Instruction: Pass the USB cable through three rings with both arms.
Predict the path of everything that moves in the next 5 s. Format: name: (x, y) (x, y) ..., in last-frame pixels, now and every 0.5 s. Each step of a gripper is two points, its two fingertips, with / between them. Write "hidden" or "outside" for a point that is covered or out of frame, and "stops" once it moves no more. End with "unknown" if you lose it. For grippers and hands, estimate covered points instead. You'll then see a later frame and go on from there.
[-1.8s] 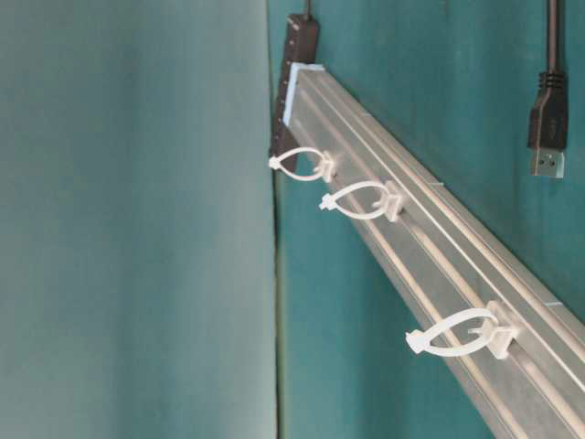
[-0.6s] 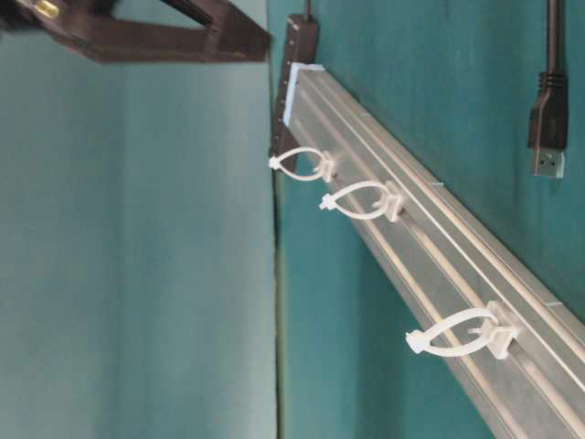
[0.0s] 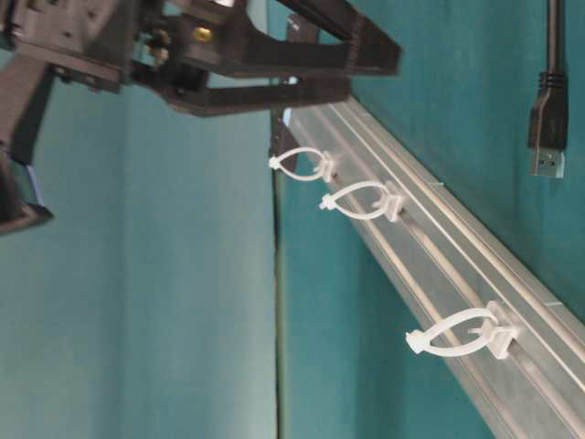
black USB cable: (550, 102) (550, 102) (550, 102) (550, 102) (550, 102) (564, 102) (571, 101) (501, 86) (282, 85) (166, 67) (146, 63)
right gripper: (399, 60)/(349, 89) (518, 30)/(454, 60) (583, 16)/(516, 46) (583, 21)/(522, 51) (583, 24)/(545, 50) (583, 28)/(576, 40) (583, 27)/(583, 33) (533, 13)/(517, 21) (307, 26)/(297, 31) (180, 20)/(173, 25) (152, 34)/(148, 43)

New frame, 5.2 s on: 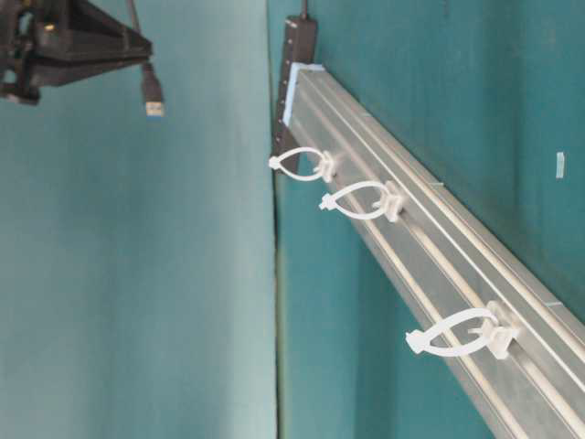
black USB cable: (147, 68) (201, 84) (243, 99) (267, 116) (279, 133) (284, 143) (285, 146) (287, 149) stops
right gripper: (153, 47)/(149, 59) (211, 77)/(206, 87) (255, 98)/(250, 108) (278, 114)/(274, 124) (290, 128)/(286, 139) (296, 136)/(292, 149) (297, 141)/(292, 152) (298, 146)/(293, 157) stops
left gripper: outside outside outside outside outside outside (205, 275)/(217, 300) (273, 187)/(278, 219) (295, 173)/(296, 199) (311, 164)/(309, 183) (312, 172)/(313, 185)

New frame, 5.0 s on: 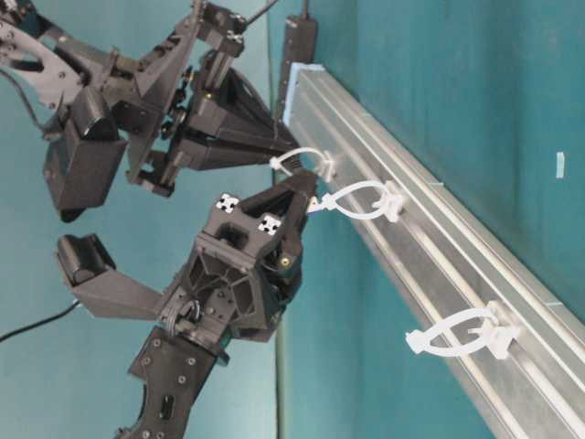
black USB cable: (290, 153) (290, 153) (285, 154) (281, 156) (277, 157) (279, 162) (279, 163) (281, 165) (284, 163) (303, 158) (318, 155)
right gripper: (301, 148)/(295, 159) (302, 148)/(296, 159) (296, 136)/(278, 155) (290, 124)/(261, 150) (284, 112)/(243, 146) (307, 153)/(261, 188) (304, 171)/(275, 192) (299, 174)/(291, 183) (302, 169)/(294, 177) (321, 159)/(313, 169) (334, 150)/(325, 160)
left gripper: (312, 173)/(314, 185) (313, 173)/(314, 184) (305, 180)/(309, 191) (297, 186)/(303, 198) (290, 193)/(297, 205) (293, 199)/(301, 209) (293, 200)/(302, 210) (293, 199)/(302, 211) (275, 174)/(302, 226) (198, 270)/(244, 307) (131, 378)/(191, 395)

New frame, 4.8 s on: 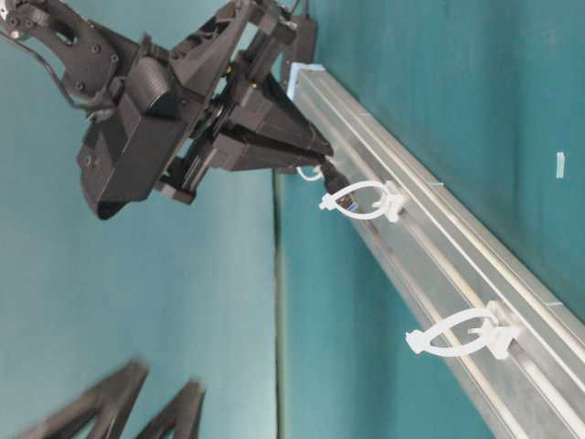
black USB cable: (316, 155) (321, 154) (326, 155) (329, 164) (333, 173) (340, 189) (343, 199) stops
right gripper: (333, 152)/(323, 163) (336, 147)/(327, 157) (342, 148)/(333, 158) (345, 156)/(334, 166) (348, 164)/(336, 174) (354, 179)/(342, 189) (357, 189)/(344, 199) stops
left gripper: (139, 364)/(197, 383) (120, 396)/(182, 411) (120, 397)/(182, 412) (120, 397)/(182, 412) (121, 397)/(183, 412) (134, 401)/(193, 416) (192, 382)/(243, 399) (256, 328)/(300, 353) (304, 226)/(343, 264) (333, 208)/(355, 236) (358, 217)/(365, 234)

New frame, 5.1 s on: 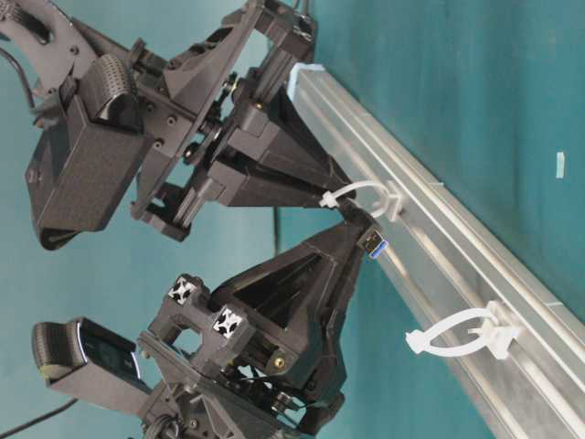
black USB cable: (346, 203) (346, 204) (343, 207) (342, 208) (343, 209) (346, 208) (359, 208) (364, 217) (362, 222) (361, 227) (358, 235)
right gripper: (356, 193)/(344, 203) (356, 195)/(343, 204) (354, 195)/(341, 205) (354, 196)/(341, 205) (355, 195)/(342, 205) (360, 185)/(337, 200) (361, 162)/(312, 208) (384, 180)/(325, 233) (391, 208)/(349, 245) (388, 234)/(368, 249) (383, 241)/(371, 250)
left gripper: (364, 219)/(367, 234) (364, 220)/(367, 235) (342, 206)/(361, 242) (349, 213)/(366, 242) (364, 224)/(374, 240) (365, 226)/(375, 241) (393, 255)/(403, 267) (408, 280)/(417, 297) (404, 282)/(413, 299) (399, 278)/(409, 295) (387, 269)/(405, 294)

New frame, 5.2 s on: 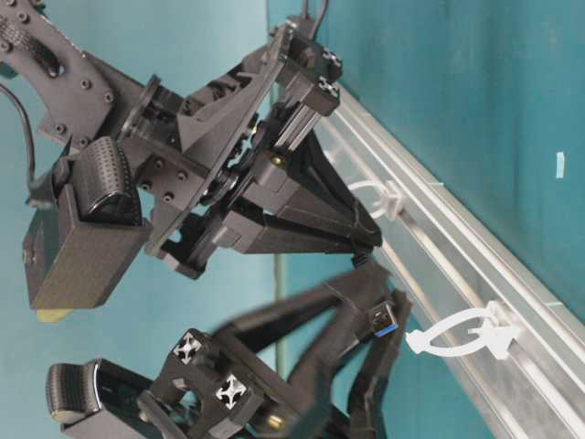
black USB cable: (356, 238) (358, 238) (368, 236) (395, 236) (410, 253) (413, 298) (425, 314) (427, 316) stops
right gripper: (381, 242)/(370, 251) (382, 237)/(371, 245) (395, 236)/(381, 246) (426, 238)/(408, 249) (440, 256)/(420, 268) (449, 304)/(426, 316) (466, 319)/(440, 330) (468, 323)/(440, 333) (466, 324)/(439, 334) (465, 324)/(438, 334) (461, 326)/(436, 336)
left gripper: (380, 264)/(403, 294) (321, 364)/(365, 398) outside outside outside outside outside outside outside (421, 397)/(456, 411) (475, 374)/(501, 393)

